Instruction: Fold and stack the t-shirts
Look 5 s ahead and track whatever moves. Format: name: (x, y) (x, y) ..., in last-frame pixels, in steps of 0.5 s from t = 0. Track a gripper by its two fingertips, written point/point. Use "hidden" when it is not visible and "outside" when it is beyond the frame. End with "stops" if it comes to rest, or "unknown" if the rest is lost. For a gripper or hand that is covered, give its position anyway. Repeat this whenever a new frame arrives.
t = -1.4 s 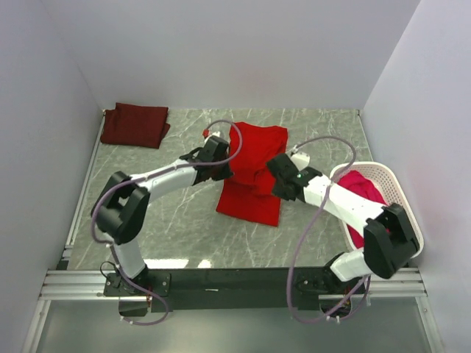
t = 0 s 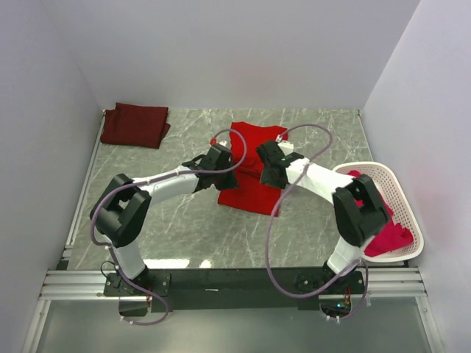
bright red t-shirt: (254, 168) (254, 169) (255, 169) (255, 169) (256, 169) (254, 174) (244, 189) (239, 185) (239, 176) (237, 170) (236, 166)
robot's left gripper: (238, 186)/(238, 186) (233, 201)/(233, 201) (223, 195)/(234, 192) (219, 203)/(230, 200) (229, 203)/(230, 202) (232, 208)/(232, 208) (226, 238)/(226, 238) (214, 192)/(214, 192) (215, 155)/(215, 155) (205, 151)/(217, 143) (196, 159)/(209, 150)
robot's right gripper: (267, 182)/(276, 184) (260, 160)/(269, 162) (274, 170)/(283, 173) (281, 209)/(291, 213) (277, 209)/(286, 215) (282, 213)/(282, 213) (272, 236)/(272, 236) (270, 194)/(270, 194) (263, 150)/(263, 150) (254, 141)/(263, 143) (256, 149)/(266, 151)

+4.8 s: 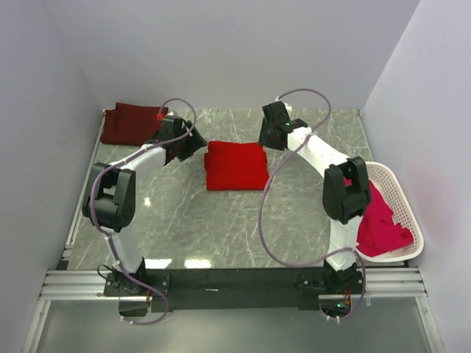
bright red t-shirt: (236, 166) (236, 166) (238, 167) (238, 166) (199, 142) (170, 125) (159, 119) (151, 115) (144, 112) (137, 110) (138, 120)
robot's left gripper: (193, 153)/(207, 144) (202, 166)/(216, 157) (212, 166)/(226, 160) (220, 163)/(220, 163) (187, 128)/(187, 128) (155, 110)/(155, 110) (147, 100)/(147, 100) (133, 100)/(133, 100) (129, 99)/(129, 99) (121, 97)/(123, 97) (105, 105)/(125, 96)
robot's right gripper: (262, 145)/(272, 147) (252, 167)/(262, 169) (254, 170)/(264, 171) (250, 167)/(261, 168) (254, 143)/(266, 145) (254, 148)/(266, 150) (253, 150)/(265, 153) (251, 152)/(263, 154) stops

